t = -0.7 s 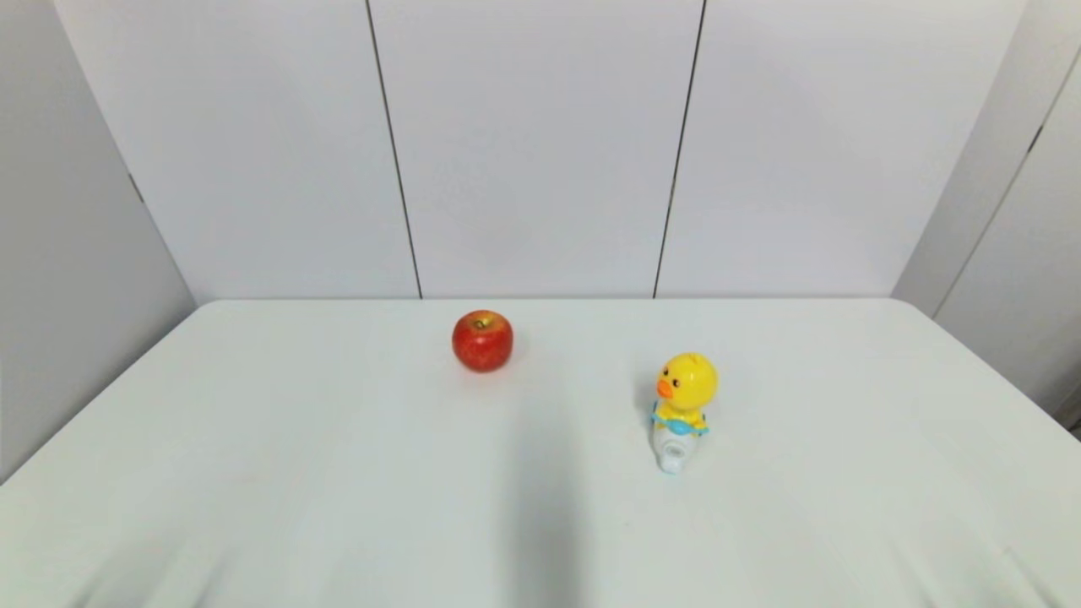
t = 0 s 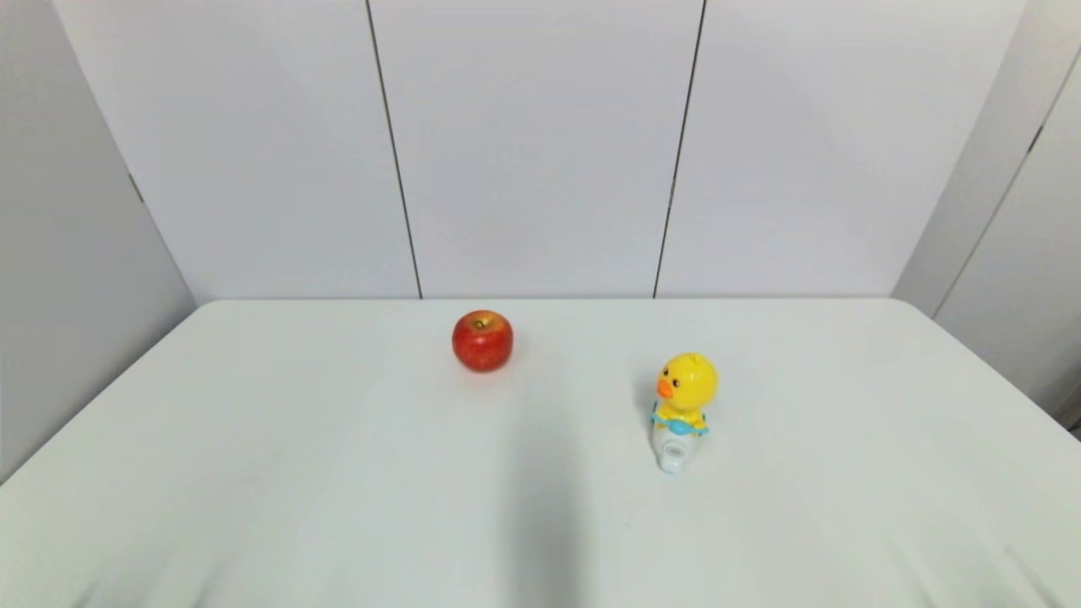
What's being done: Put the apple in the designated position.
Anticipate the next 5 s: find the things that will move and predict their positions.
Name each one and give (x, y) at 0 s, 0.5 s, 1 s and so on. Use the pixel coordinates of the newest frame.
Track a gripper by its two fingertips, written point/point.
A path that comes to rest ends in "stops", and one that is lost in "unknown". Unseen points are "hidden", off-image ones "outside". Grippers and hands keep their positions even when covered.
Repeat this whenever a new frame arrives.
red apple: (483, 341) (483, 341) (483, 341) (483, 341) (488, 334) (491, 330) (492, 329) (494, 322) (498, 309) (502, 296) (549, 305)
robot's left gripper: outside outside/(43, 598) (75, 359)/(188, 413) (332, 280)/(375, 338) (432, 286)/(462, 332) (456, 319)/(484, 360) (466, 314)/(494, 355) (478, 318)/(503, 355) (481, 322)/(502, 352) (479, 295)/(503, 322) (542, 280)/(569, 309)

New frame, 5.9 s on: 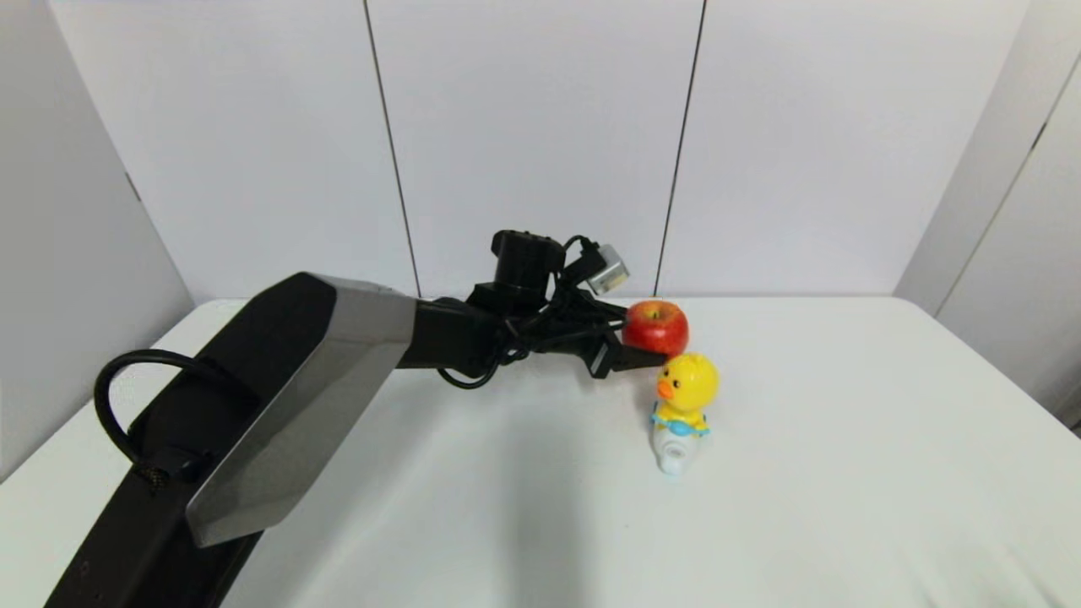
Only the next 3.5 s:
robot's left gripper: (629, 316)/(654, 350) (632, 328)/(657, 363) (628, 327)/(660, 370) (617, 329)/(650, 374) (540, 318)/(577, 361) (320, 348)/(382, 395) outside/(123, 542) outside

